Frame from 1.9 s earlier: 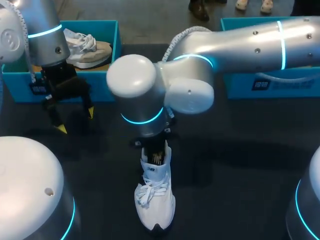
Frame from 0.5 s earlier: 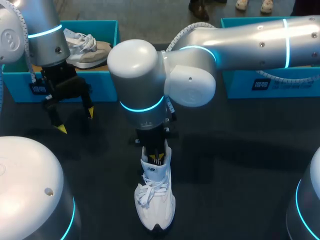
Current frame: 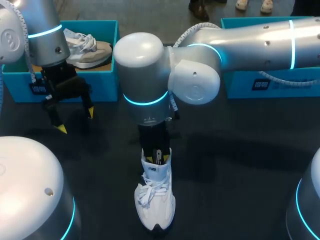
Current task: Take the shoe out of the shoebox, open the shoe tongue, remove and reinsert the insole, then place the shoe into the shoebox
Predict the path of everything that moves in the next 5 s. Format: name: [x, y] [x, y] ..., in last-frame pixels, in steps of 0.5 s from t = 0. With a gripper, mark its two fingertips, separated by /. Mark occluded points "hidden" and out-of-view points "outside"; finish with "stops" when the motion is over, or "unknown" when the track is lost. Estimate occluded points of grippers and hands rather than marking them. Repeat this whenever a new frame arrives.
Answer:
robot's right gripper: [153, 160]/[163, 159] [146, 164]/[168, 161] [140, 166]/[169, 162] [138, 169]/[167, 165] [139, 171]/[169, 167] [139, 177]/[169, 172] [133, 189]/[164, 182] [130, 187]/[146, 183] [134, 194]/[149, 189] [141, 182]/[147, 180] [144, 176]/[149, 175]

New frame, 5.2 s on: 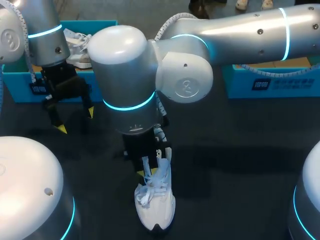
robot's right gripper: [145, 175]/[150, 174] [146, 170]/[151, 169] [145, 172]/[151, 171] [155, 176]/[162, 174] [156, 169]/[162, 169] [155, 169]/[162, 168] [156, 167]/[163, 166] [155, 166]/[162, 165] [155, 172]/[163, 171] [152, 165]/[160, 164] [144, 161]/[154, 157]

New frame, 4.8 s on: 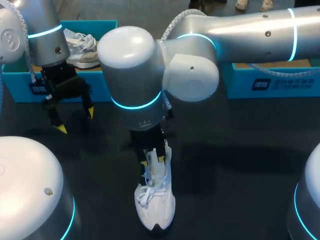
white sneaker: [156, 184] [156, 184] [156, 184] [156, 184] [156, 184] [156, 184] [156, 184] [156, 184] [160, 173] [164, 160] [169, 147]
robot's right gripper: [147, 164]/[157, 161] [143, 159]/[159, 148] [145, 162]/[159, 139] [155, 149]/[156, 124] [152, 142]/[151, 119] [154, 142]/[153, 120] [157, 143]/[155, 122] [156, 142]/[156, 127] [157, 139]/[157, 133] [159, 133]/[159, 130] [171, 103]/[171, 100]

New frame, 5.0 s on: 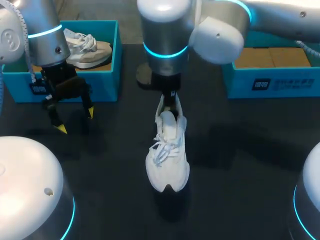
white sneaker: [169, 147] [176, 140] [191, 120] [215, 89] [225, 80] [253, 54] [270, 35] [272, 33] [271, 30] [268, 21] [271, 16]
robot's right gripper: [171, 103]/[171, 100] [174, 100]/[175, 97] [189, 74]/[189, 71] [211, 47]/[211, 44] [216, 46]/[215, 43] [245, 13]/[245, 10] outside [278, 2]/outside [302, 6]/[304, 4] [305, 5]/[308, 4] [314, 7]/[317, 6]

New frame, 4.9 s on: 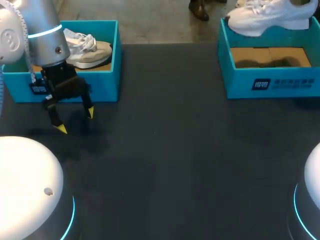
white sneaker: [271, 14] [272, 22] [274, 29] [276, 35] [278, 40] [276, 47] [274, 53] [274, 57] [275, 57] [275, 58] [278, 59]
robot's right gripper: [315, 5]/[318, 4] [308, 18]/[311, 17] [311, 29]/[314, 29] [312, 34]/[315, 33] [316, 38]/[318, 37] [312, 44]/[315, 44] [310, 51]/[313, 50] [312, 55]/[315, 55] [313, 57]/[316, 56] [313, 58]/[316, 57] [317, 58]/outside

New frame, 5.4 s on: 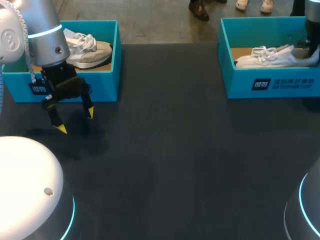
white sneaker: [278, 61] [277, 65] [275, 68] stops
robot's left gripper: [88, 118]/[66, 132] [88, 118]/[66, 132] [88, 118]/[66, 132] [88, 118]/[66, 132] [88, 118]/[66, 132] [88, 118]/[66, 132] [88, 118]/[66, 132] [88, 117]/[66, 131] [60, 87]/[34, 99] [44, 65]/[17, 71] [39, 58]/[13, 62]
robot's right gripper: [315, 61]/[318, 61] [313, 66]/[316, 65] [312, 70]/[315, 70] [308, 72]/[318, 71] [304, 62]/outside [306, 46]/outside [303, 39]/outside stops

